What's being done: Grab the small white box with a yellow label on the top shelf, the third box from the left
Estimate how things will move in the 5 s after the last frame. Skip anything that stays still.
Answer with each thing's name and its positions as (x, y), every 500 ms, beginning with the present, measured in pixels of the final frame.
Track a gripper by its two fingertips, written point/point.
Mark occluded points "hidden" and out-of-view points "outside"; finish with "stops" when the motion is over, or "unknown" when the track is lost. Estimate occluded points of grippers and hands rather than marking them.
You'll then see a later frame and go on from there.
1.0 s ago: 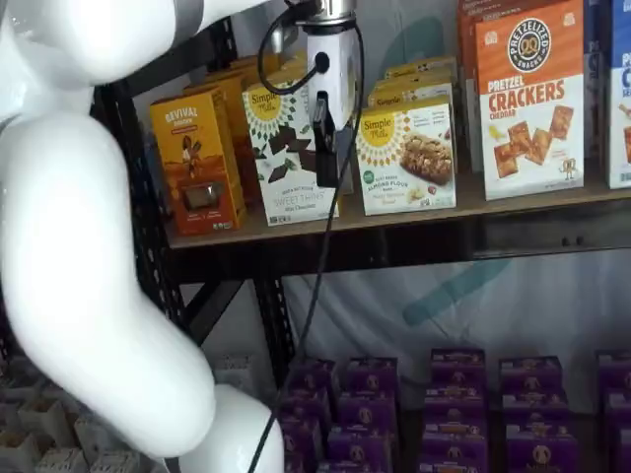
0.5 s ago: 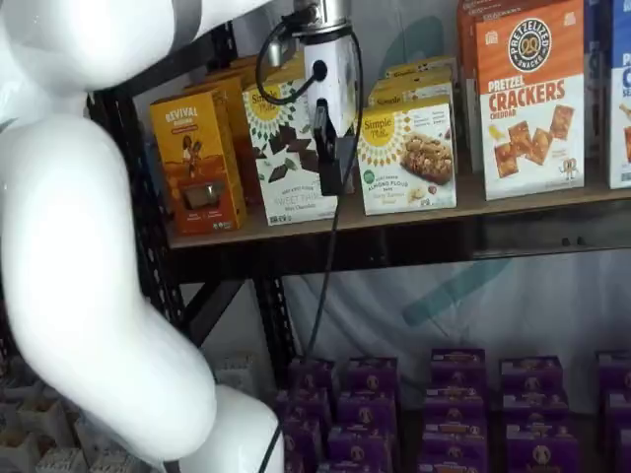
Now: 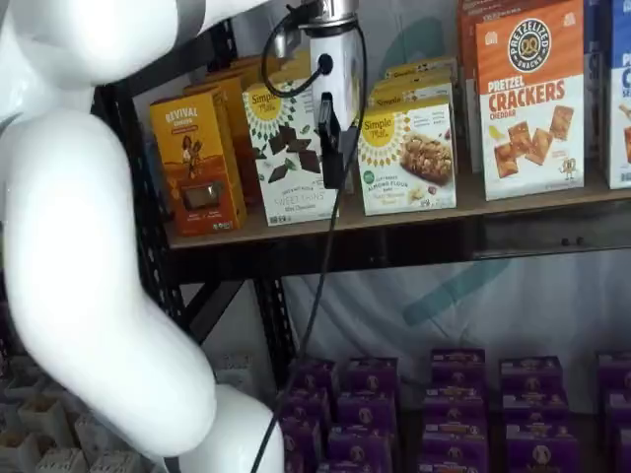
gripper: (335, 186)/(348, 160) (334, 167)/(347, 138) (335, 151)/(348, 112) (351, 145)/(363, 104) (363, 140)/(374, 98) (370, 144)/(378, 104) (373, 147)/(381, 112) (374, 149)/(382, 122) stops

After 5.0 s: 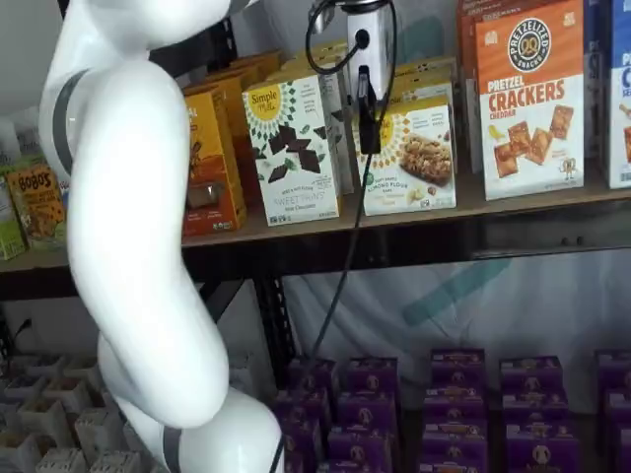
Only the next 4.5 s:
white and yellow almond flour bar box: (405, 157) (404, 157) (404, 157) (403, 158) (402, 158) (398, 158) (386, 162) (369, 169) (349, 187) (337, 198)
gripper: (372, 150)/(379, 124) (371, 149)/(377, 126) (371, 147)/(377, 127) (372, 145)/(376, 132) (373, 144)/(376, 132) (367, 142)/(371, 131) (356, 144)/(360, 133) (336, 151)/(342, 141) (314, 167)/(320, 157) (294, 187)/(301, 177)

